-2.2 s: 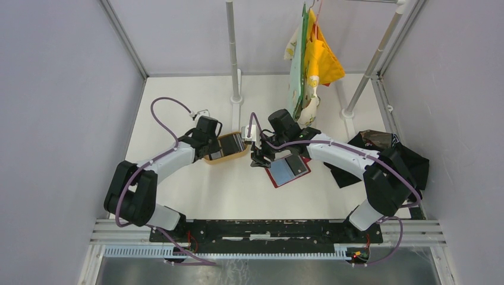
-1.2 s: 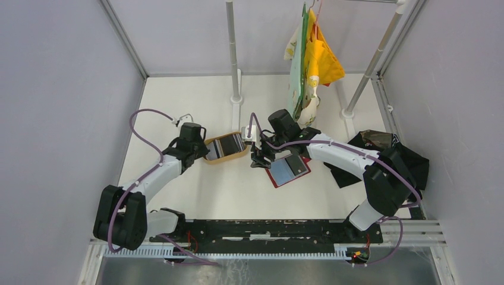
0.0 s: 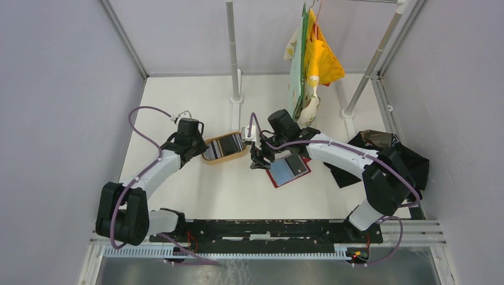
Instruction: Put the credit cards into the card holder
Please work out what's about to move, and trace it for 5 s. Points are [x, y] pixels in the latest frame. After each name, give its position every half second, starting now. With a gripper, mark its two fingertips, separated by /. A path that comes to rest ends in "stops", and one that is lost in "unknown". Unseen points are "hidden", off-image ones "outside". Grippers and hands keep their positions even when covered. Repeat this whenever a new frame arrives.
gray credit card: [209, 150] [206, 139] [223, 140] [225, 144] [219, 147] [213, 150] stops
robot's left gripper: [203, 146]/[203, 146] [207, 138]/[207, 138] [223, 136]/[223, 136] [224, 141]/[224, 141] [209, 144]/[209, 144] [203, 146]/[203, 146] [206, 149]/[210, 147] [201, 141]/[210, 137] [186, 151]/[200, 143] [188, 152]/[200, 144] [193, 154]/[202, 148]
robot's right gripper: [251, 167]/[251, 152] [251, 169]/[250, 154] [251, 168]/[251, 154] [251, 168]/[251, 154] [252, 169]/[251, 155] [252, 169]/[252, 155] [252, 169]/[252, 155] [240, 157]/[243, 144] [231, 142]/[241, 133] stops

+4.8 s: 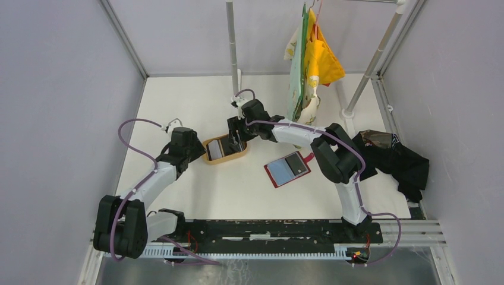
black credit card: [238, 142] [238, 142] [238, 142] hidden [234, 144] [232, 144] [230, 144] [227, 144] [233, 143] [238, 141] [241, 140]
robot's left gripper: [191, 153]/[202, 147] [195, 153]/[201, 149] [197, 153]/[202, 150] [198, 152]/[202, 150] stops
robot's right gripper: [230, 140]/[242, 135] [229, 141]/[243, 138] [229, 142]/[244, 139] [228, 145]/[244, 138] [226, 144]/[242, 139] [227, 145]/[236, 144] [222, 148]/[231, 147] [221, 146]/[229, 146] [230, 144]/[236, 144] [236, 143]/[240, 143] [243, 141]/[243, 141]

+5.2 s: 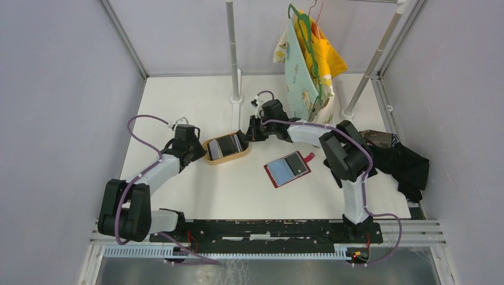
black credit card: [243, 139] [246, 129] [253, 139] [261, 157] [265, 161] [266, 162] [266, 164] [269, 176] [270, 175] [279, 164] [296, 157]
robot's left gripper: [202, 152]/[203, 151] [198, 143]/[203, 140] [211, 143]/[223, 141] [232, 153]/[239, 164] [252, 161]/[260, 174] [266, 157]/[266, 157] [266, 165]/[266, 165] [267, 176]/[267, 176] [267, 175]/[267, 175] [239, 166]/[254, 175] [261, 153]/[276, 156]
robot's right gripper: [245, 139]/[245, 139] [250, 127]/[250, 127] [254, 144]/[254, 144] [268, 161]/[268, 161] [271, 158]/[271, 158] [271, 157]/[271, 157] [279, 172]/[273, 146] [277, 178]/[271, 163] [270, 170]/[270, 170] [282, 159]/[282, 159] [300, 150]/[300, 150]

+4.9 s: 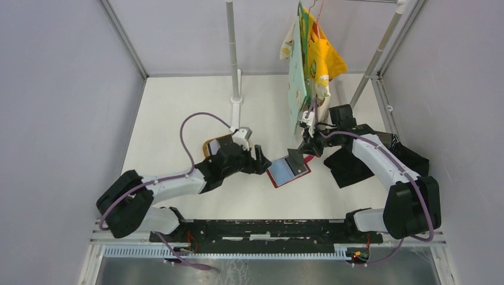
black credit card: [295, 157] [298, 158] [300, 161] [298, 172] [297, 175] stops
robot's left gripper: [255, 160]/[270, 162] [284, 152]/[294, 155] [293, 158]/[300, 160] [283, 156]/[292, 159] [262, 156]/[267, 157] [276, 174]/[279, 175] [275, 178]/[277, 179] stops
robot's right gripper: [297, 151]/[297, 151] [303, 150]/[303, 150] [303, 153]/[303, 153] [304, 168]/[304, 168] [300, 171]/[300, 171] [298, 166]/[298, 166] [298, 166]/[298, 166] [298, 166]/[298, 166] [297, 164]/[297, 164] [295, 165]/[295, 165] [294, 168]/[294, 168]

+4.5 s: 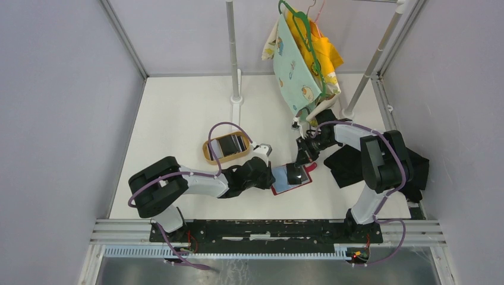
robot's left gripper: [273, 179]/[274, 179] [274, 178]/[275, 178] [274, 177]/[275, 178] [274, 177]/[275, 177] [273, 176]/[274, 177] [274, 176]/[274, 176] [274, 176]/[275, 176] [274, 176]/[277, 176] [294, 183]/[296, 184] [304, 183]/[304, 183] [299, 178]/[302, 179]

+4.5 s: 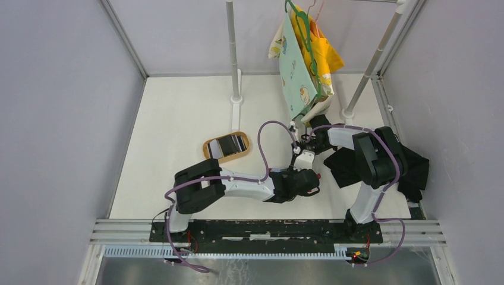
green and yellow cloths on hangers: [306, 62] [307, 62] [307, 63] [307, 63] [308, 66] [308, 70] stops
robot's left gripper: [304, 183]/[305, 183] [298, 177]/[302, 178] [291, 175]/[298, 177] [288, 177]/[297, 180] [290, 185]/[298, 189] [286, 190]/[295, 196] [276, 187]/[286, 195] [257, 174]/[272, 182] [246, 160]/[259, 164] [262, 171]/[265, 172] [276, 166]/[281, 168]
robot's right gripper: [289, 171]/[289, 171] [288, 171]/[289, 171] [288, 171]/[289, 171] [290, 170]/[292, 168] [294, 169]/[295, 167] [305, 178]/[306, 175] [308, 171]/[310, 161] [303, 191]/[299, 166] [289, 177]/[286, 165] [288, 179]/[287, 177] [289, 180]/[288, 178]

